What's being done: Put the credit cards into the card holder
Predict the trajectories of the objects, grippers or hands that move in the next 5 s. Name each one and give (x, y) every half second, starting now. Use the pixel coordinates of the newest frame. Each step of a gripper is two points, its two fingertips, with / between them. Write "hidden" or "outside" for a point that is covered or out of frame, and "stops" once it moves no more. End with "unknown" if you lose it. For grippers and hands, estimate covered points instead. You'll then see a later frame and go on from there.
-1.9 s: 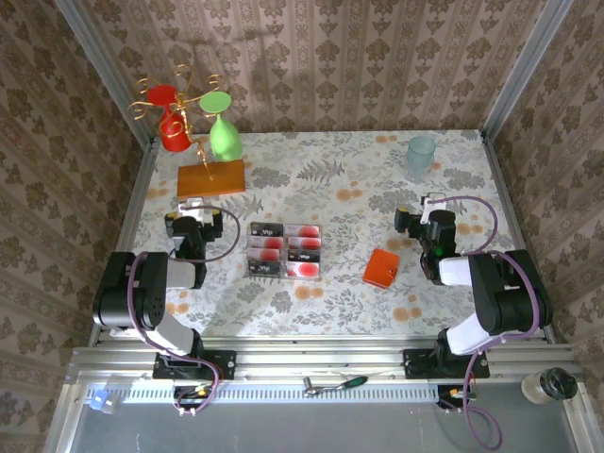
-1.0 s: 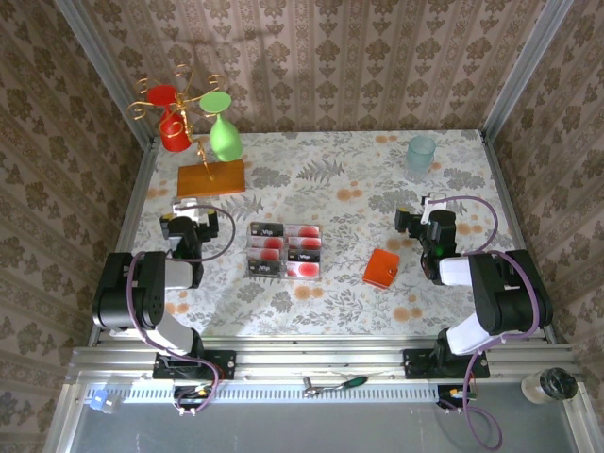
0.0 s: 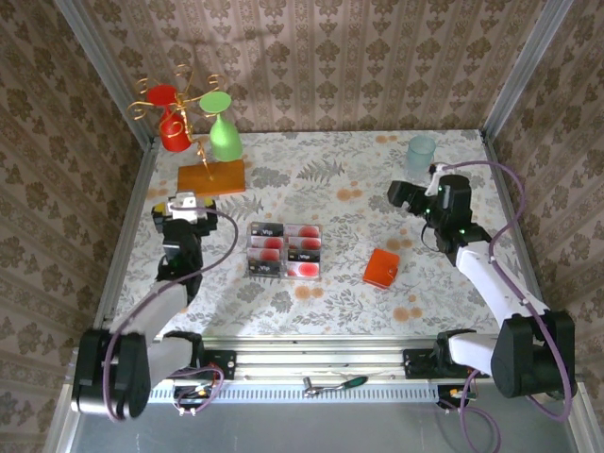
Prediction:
clear rack of credit cards: (284, 251) (284, 251) (284, 251) (284, 251) (302, 235) (323, 214) (335, 205) (340, 204) stops
robot's left gripper: (166, 203)/(203, 199) (166, 238)/(201, 225) (180, 274)/(213, 259) (194, 271)/(227, 261) (210, 254)/(242, 246) (242, 222)/(272, 218) (263, 208)/(293, 206) (237, 211)/(270, 206) (269, 234)/(301, 236) (269, 230)/(301, 232) (264, 226)/(296, 228)
robot's right gripper: (394, 184)/(423, 192) (331, 249)/(357, 239) (315, 286)/(338, 269) (310, 282)/(334, 264) (320, 262)/(345, 249) (344, 237)/(371, 229) (352, 231)/(379, 224) (376, 237)/(401, 240) (385, 267)/(404, 278) (384, 263)/(401, 275) (382, 269)/(397, 280)

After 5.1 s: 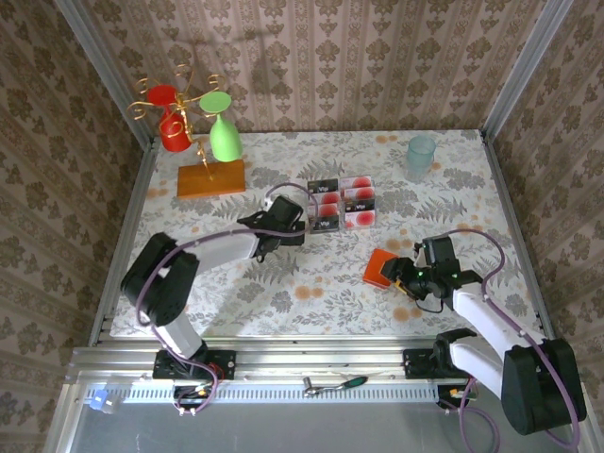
orange card holder wallet: (381, 268) (379, 266) (379, 266) (375, 261) (374, 261) (374, 261) (373, 260) (372, 259) (367, 256) (352, 248) (317, 238)
robot's left gripper: (263, 227)/(295, 229) (253, 238)/(286, 237) (253, 238)/(286, 237) (253, 238)/(286, 237) (252, 238)/(285, 236) (253, 238)/(286, 236) (254, 240)/(287, 238) (255, 241)/(288, 240) (255, 241)/(288, 240) (267, 241)/(298, 237) (285, 228)/(308, 217)
robot's right gripper: (382, 271)/(395, 282) (379, 270)/(389, 279) (380, 273)/(390, 282) (382, 275)/(382, 276) (380, 271)/(382, 274) (377, 270)/(382, 277) (374, 268)/(379, 275) (373, 269)/(376, 274) (370, 267)/(370, 268) (358, 258)/(359, 258) (326, 249)/(327, 250)

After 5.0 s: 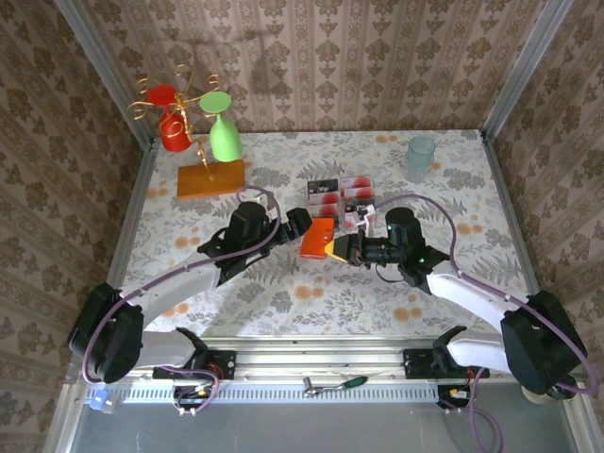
orange card holder wallet: (317, 238) (303, 233) (302, 232) (301, 231) (299, 230) (301, 234) (302, 237) (301, 240) (300, 240) (306, 235) (304, 234)
robot's left gripper: (285, 228)/(308, 216) (292, 223)/(307, 212) (292, 220)/(302, 211) (296, 217)/(304, 209) (294, 215)/(296, 213) (294, 213)/(295, 213) (299, 221)/(300, 220) (299, 222)/(300, 222) (299, 225)/(301, 225) (301, 216)/(302, 215) (301, 216)/(303, 216)
robot's right gripper: (326, 249)/(326, 249) (311, 244)/(312, 244) (310, 242)/(311, 242) (310, 241)/(310, 241) (309, 239)/(310, 240) (328, 242)/(337, 246) (312, 243)/(328, 244) (307, 242)/(323, 243) (310, 244)/(324, 245) (352, 246)/(365, 250) (313, 230)/(325, 231)

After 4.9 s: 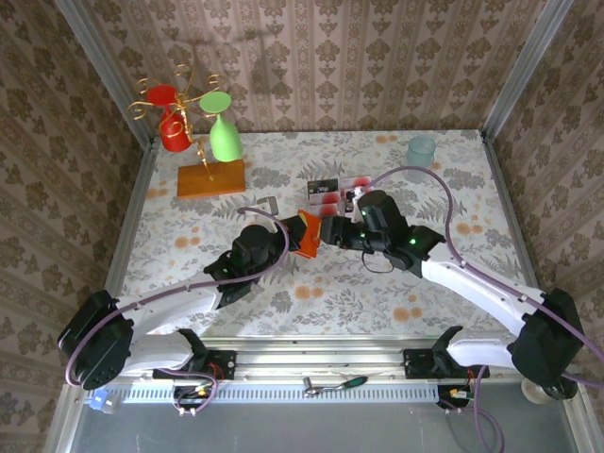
orange card holder wallet: (305, 234) (302, 235) (300, 237) (298, 243) (299, 230) (301, 213) (302, 212) (304, 210) (306, 207) (307, 204) (308, 201)
robot's left gripper: (301, 216)/(303, 216) (300, 217)/(302, 216) (301, 218)/(303, 218) (300, 227)/(302, 227) (301, 213)/(303, 213) (286, 202)/(288, 201) (287, 197)/(287, 196) (291, 196)/(291, 195) (294, 192)/(294, 191) (296, 188)/(296, 187) (298, 186)/(298, 184)
robot's right gripper: (320, 230)/(332, 232) (310, 235)/(319, 236) (309, 237)/(310, 237) (309, 247)/(310, 247) (333, 266)/(334, 266) (335, 243)/(347, 247) (321, 214)/(332, 223) (316, 206)/(321, 212) (323, 209)/(327, 213) (319, 208)/(322, 212) (320, 206)/(321, 212)

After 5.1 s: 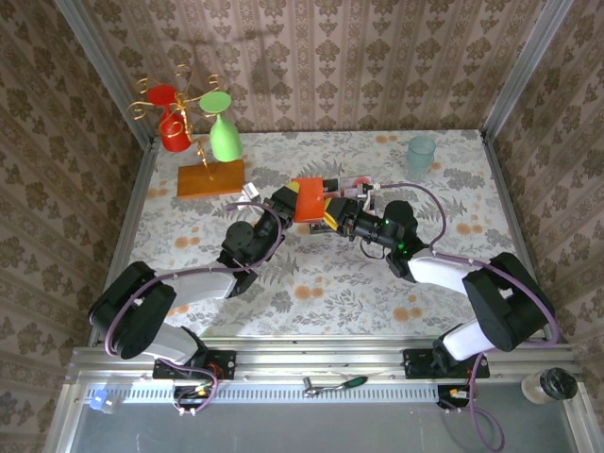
orange card holder wallet: (308, 200) (308, 196) (310, 198) (314, 202) (317, 205) (317, 211) (315, 218) (315, 226) (314, 255) (312, 272) (308, 274)
robot's left gripper: (298, 185)/(298, 184) (297, 181)/(297, 180) (297, 181)/(297, 180) (297, 181)/(297, 180) (295, 196)/(297, 189) (288, 201)/(293, 193) (288, 209)/(292, 204) (290, 215)/(291, 215) (305, 221)/(305, 221) (286, 239)/(293, 239) (280, 248)/(292, 248)
robot's right gripper: (319, 205)/(320, 211) (320, 205)/(320, 206) (320, 198)/(319, 207) (321, 199)/(321, 200) (328, 206)/(328, 207) (329, 211)/(329, 211) (330, 217)/(330, 218) (331, 224)/(331, 224) (327, 247)/(327, 247) (330, 267)/(331, 268) (333, 267)/(339, 274)

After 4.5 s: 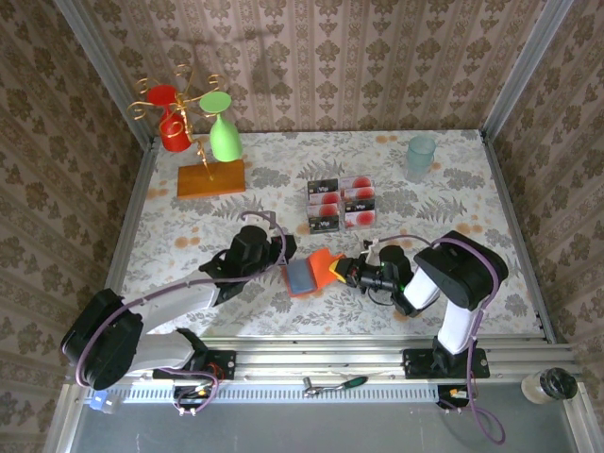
orange card holder wallet: (312, 272) (308, 274) (304, 276) (305, 272) (308, 267) (313, 261) (315, 258) (314, 256) stops
robot's left gripper: (286, 239)/(293, 238) (280, 248)/(292, 248) (284, 253)/(295, 253) (273, 244)/(284, 242) (266, 245)/(279, 243) (279, 253)/(296, 252) (283, 251)/(303, 248) (282, 255)/(296, 252) (288, 253)/(288, 253) (292, 245)/(292, 245) (301, 242)/(301, 242)
robot's right gripper: (330, 267)/(331, 267) (333, 268)/(338, 275) (334, 254)/(338, 256) (296, 283)/(297, 283) (319, 269)/(320, 269) (325, 267)/(326, 267) (322, 266)/(322, 266) (320, 265)/(320, 265) (319, 265)/(320, 265) (324, 271)/(326, 272) (331, 256)/(338, 258)

